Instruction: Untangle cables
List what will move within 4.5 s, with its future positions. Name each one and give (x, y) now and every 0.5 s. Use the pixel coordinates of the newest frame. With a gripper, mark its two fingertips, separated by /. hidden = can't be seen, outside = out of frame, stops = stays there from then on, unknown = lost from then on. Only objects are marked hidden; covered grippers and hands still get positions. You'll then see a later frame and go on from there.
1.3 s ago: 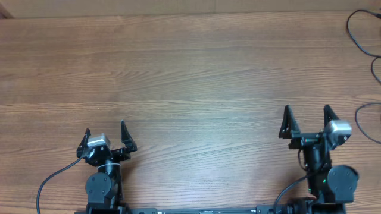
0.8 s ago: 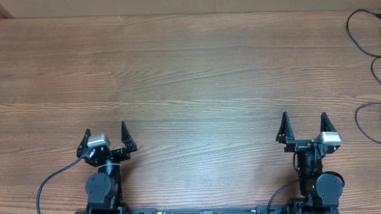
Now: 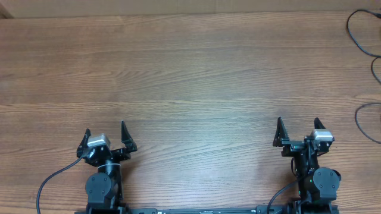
robot's left gripper: (90, 130)/(122, 123) (90, 130)/(122, 123) (90, 130)/(122, 123) (90, 130)/(122, 123) (90, 128)/(124, 124) (103, 124)/(137, 127) (91, 128)/(124, 123) stops

